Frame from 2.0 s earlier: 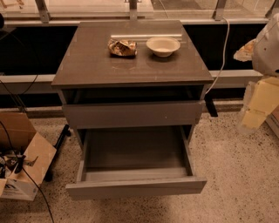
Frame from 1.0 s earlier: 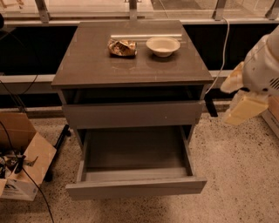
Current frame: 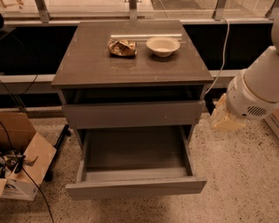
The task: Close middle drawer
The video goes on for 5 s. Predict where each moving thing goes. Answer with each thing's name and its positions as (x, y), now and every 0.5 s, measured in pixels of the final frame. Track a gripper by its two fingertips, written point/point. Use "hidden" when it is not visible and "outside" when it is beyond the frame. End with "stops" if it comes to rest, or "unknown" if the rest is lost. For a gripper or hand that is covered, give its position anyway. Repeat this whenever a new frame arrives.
gray wooden drawer: (136, 159) (136, 159) (136, 159) (136, 159) (136, 159) (136, 159) (136, 159) (136, 154) (136, 150) (136, 147) (135, 143)
robot gripper with yellow fingers: (211, 119)/(213, 126) (202, 143)/(202, 149) (198, 159)/(199, 165) (197, 171)/(198, 177) (193, 178)/(195, 185) (185, 185)/(187, 191) (177, 193)/(180, 198) (172, 192)/(174, 197) (170, 188)/(172, 194) (167, 182)/(169, 187) (164, 172)/(167, 176)

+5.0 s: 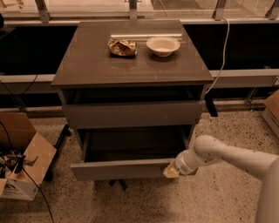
gray wooden drawer: (135, 143) (135, 133) (135, 129) stops
robot gripper with yellow fingers: (164, 172)/(167, 176) (161, 158)/(163, 162) (157, 138)/(160, 142) (157, 137)/(159, 141) (157, 137)/(159, 141) (163, 140)/(160, 152) (167, 157)/(169, 161) (165, 159)/(167, 163) (163, 160)/(165, 164) (162, 156)/(165, 160) (162, 156)/(165, 160)

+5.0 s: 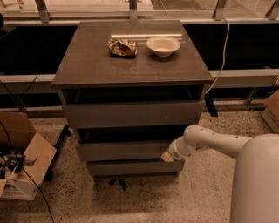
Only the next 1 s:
robot gripper with yellow fingers: (162, 156)/(165, 160) (162, 155)/(162, 163) (163, 153)/(155, 172)

